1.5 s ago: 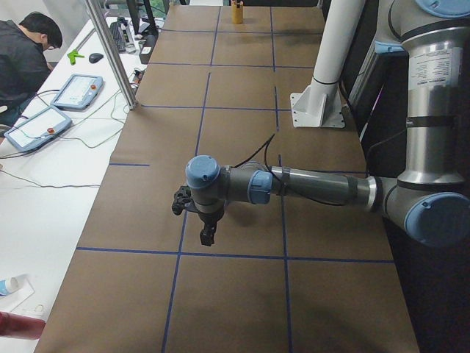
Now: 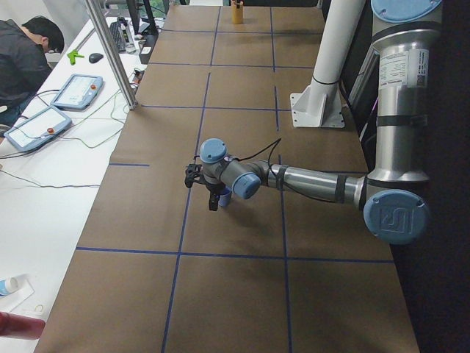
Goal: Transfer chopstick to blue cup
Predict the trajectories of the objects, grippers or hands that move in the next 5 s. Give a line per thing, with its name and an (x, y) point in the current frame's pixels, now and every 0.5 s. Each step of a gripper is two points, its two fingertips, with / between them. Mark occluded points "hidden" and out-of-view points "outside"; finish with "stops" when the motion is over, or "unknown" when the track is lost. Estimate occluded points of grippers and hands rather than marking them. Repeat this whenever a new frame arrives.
blue cup: (224, 196) (224, 196) (220, 170) (216, 141) (217, 120) (219, 102) (220, 98) stops
robot's left gripper: (215, 209)/(219, 189) (218, 207)/(220, 193) (220, 196)/(220, 195) (213, 153)/(213, 152) (222, 114)/(222, 114) (220, 101)/(220, 101) (222, 103)/(222, 103) (223, 104)/(223, 99) (221, 106)/(222, 92) (199, 139)/(207, 123) (194, 203)/(205, 185)
robot's right gripper: (239, 13)/(237, 7) (239, 13)/(237, 7) (239, 13)/(237, 7) (239, 13)/(237, 7) (238, 13)/(237, 7) (238, 13)/(237, 7) (238, 13)/(237, 7) (238, 13)/(237, 7) (238, 13)/(237, 7) (238, 10)/(237, 4) (234, 0)/outside

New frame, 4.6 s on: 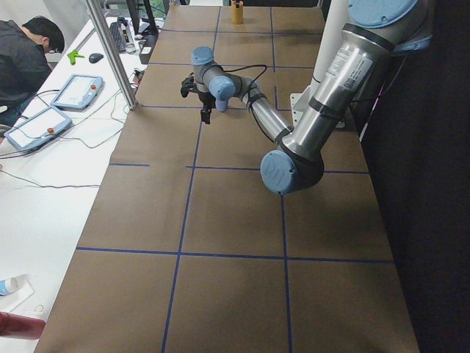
robot's left gripper: (196, 145)/(205, 130) (196, 211)/(206, 191) (200, 239)/(208, 216) (200, 239)/(208, 216) (200, 239)/(208, 216) (200, 238)/(208, 215) (200, 238)/(208, 215) (200, 237)/(208, 214) (200, 237)/(208, 214) (203, 239)/(210, 216) (206, 249)/(215, 225)
robot's right gripper: (237, 9)/(237, 3) outside (230, 1)/outside (227, 2)/outside (226, 3)/outside (227, 3)/(227, 2) outside outside outside outside outside

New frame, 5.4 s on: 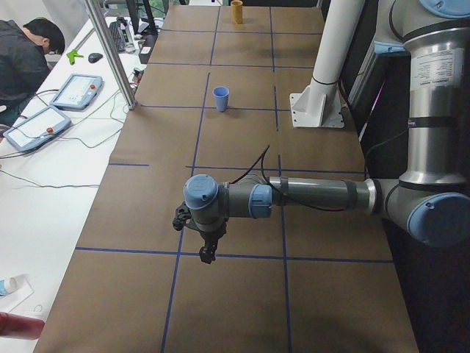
pink chopstick: hidden hidden (211, 69) (212, 72) (214, 78) (215, 81) (215, 84) stops
robot's right gripper: (213, 12)/(213, 12) (210, 33)/(210, 32) (203, 50)/(204, 49) (201, 61)/(202, 61) (204, 66)/(205, 65) (207, 70)/(208, 70) (205, 73)/(211, 70) (201, 68)/(211, 61) (199, 50)/(205, 43) (201, 31)/(204, 24) (213, 16)/(212, 10)

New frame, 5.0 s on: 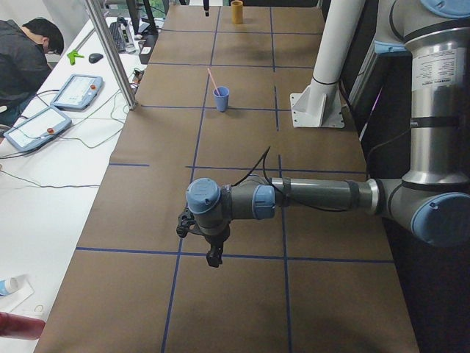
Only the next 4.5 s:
robot's right gripper: (212, 17)/(212, 10) (230, 9)/(228, 3) (242, 9)/(241, 3) stops

